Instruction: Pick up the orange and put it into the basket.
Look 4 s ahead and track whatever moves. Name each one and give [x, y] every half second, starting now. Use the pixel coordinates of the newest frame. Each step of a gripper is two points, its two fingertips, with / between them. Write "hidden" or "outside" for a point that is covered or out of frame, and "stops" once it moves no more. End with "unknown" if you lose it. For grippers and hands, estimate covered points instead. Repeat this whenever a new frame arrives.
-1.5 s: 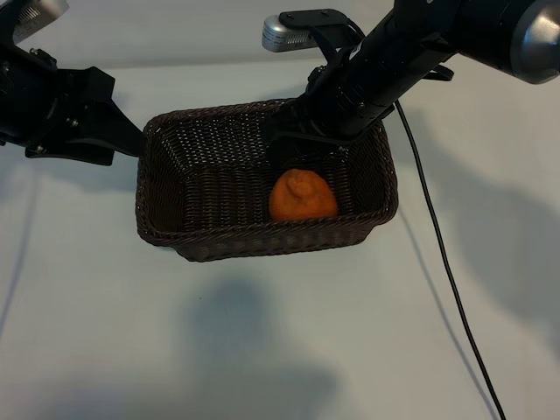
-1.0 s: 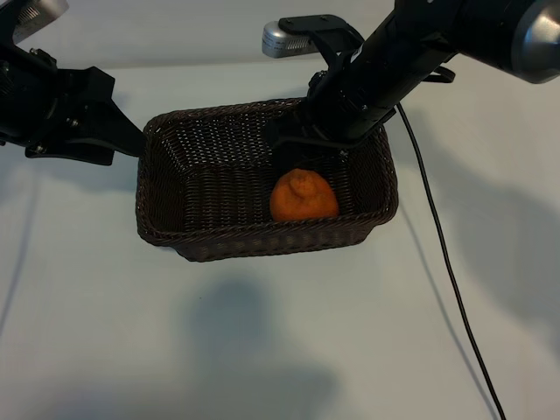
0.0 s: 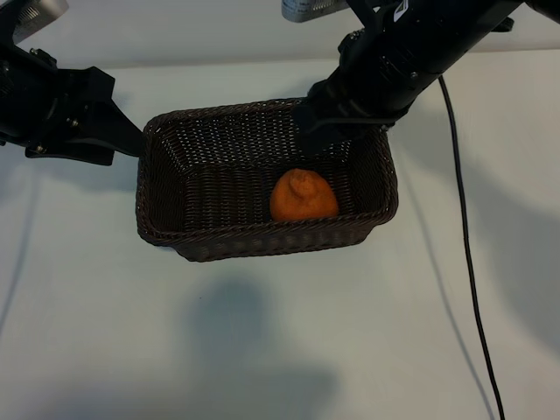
robot's right gripper: [305, 148]/[333, 136] [336, 143]/[364, 132] [382, 110]/[408, 99] [418, 107]/[443, 96] [431, 150]/[455, 136] [436, 143]/[460, 128] [436, 144]/[461, 130] [436, 138]/[461, 124] [436, 137]/[461, 123]

